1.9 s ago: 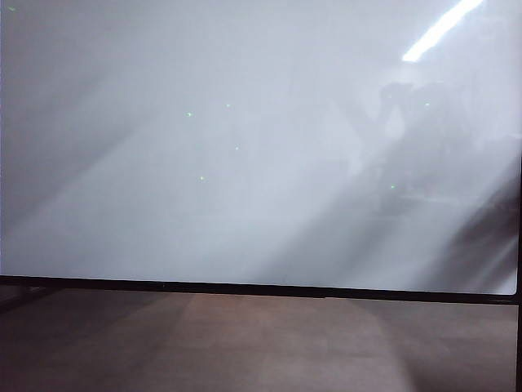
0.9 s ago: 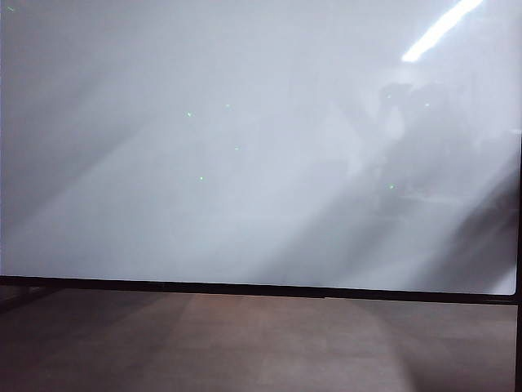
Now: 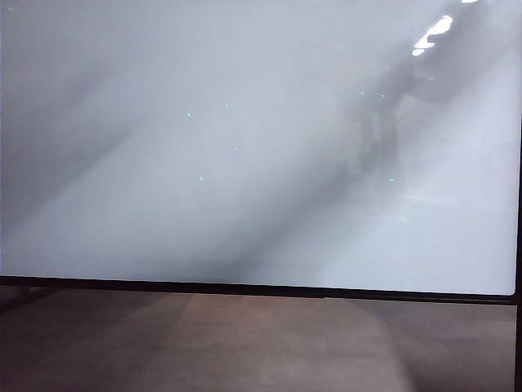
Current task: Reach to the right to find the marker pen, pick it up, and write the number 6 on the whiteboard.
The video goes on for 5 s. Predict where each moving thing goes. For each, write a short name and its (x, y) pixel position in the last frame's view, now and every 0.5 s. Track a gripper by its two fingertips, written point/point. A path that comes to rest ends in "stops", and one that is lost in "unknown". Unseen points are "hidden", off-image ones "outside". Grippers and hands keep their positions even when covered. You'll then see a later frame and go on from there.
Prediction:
marker pen: hidden hidden hidden hidden (331, 3) hidden hidden (328, 12) (328, 8) (328, 11) (326, 28)
robot's right gripper: outside outside outside outside outside outside outside (328, 0)/(333, 0) (332, 0)/(338, 0) (330, 11)/(336, 10) (328, 32)/(334, 31)

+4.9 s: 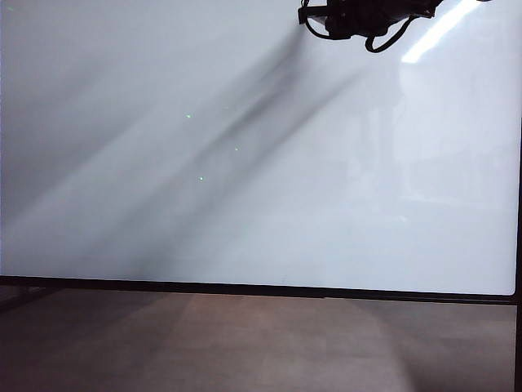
marker pen: (326, 24) (326, 49) (336, 39) (338, 33) (332, 40) (343, 33) (357, 33) (358, 58) (340, 64) (330, 63) (342, 62)
robot's right gripper: (328, 26)/(334, 25) (327, 59)/(332, 59) (330, 70)/(336, 70) (330, 27)/(335, 27) (330, 38)/(336, 38) (340, 41)/(346, 41) (359, 38)/(365, 37) (359, 67)/(365, 66) (337, 53)/(342, 54) (328, 65)/(334, 65) (347, 63)/(353, 63)

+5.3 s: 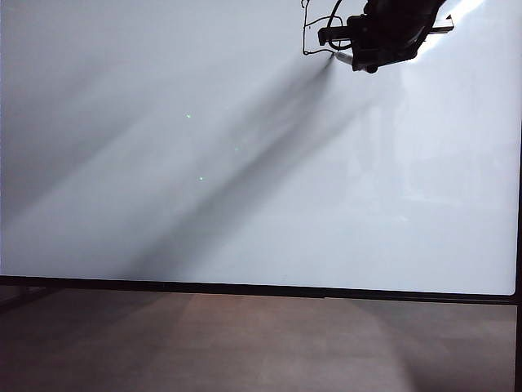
marker pen: (354, 61) (360, 57) hidden hidden hidden hidden (520, 2) (520, 4) (520, 5) (520, 6) hidden
robot's left gripper: outside outside outside outside (111, 10)/(111, 10) (84, 95)/(84, 95) (71, 125)/(71, 125) outside outside stops
robot's right gripper: (356, 66)/(362, 66) (365, 52)/(371, 52) outside outside outside outside outside outside outside outside outside

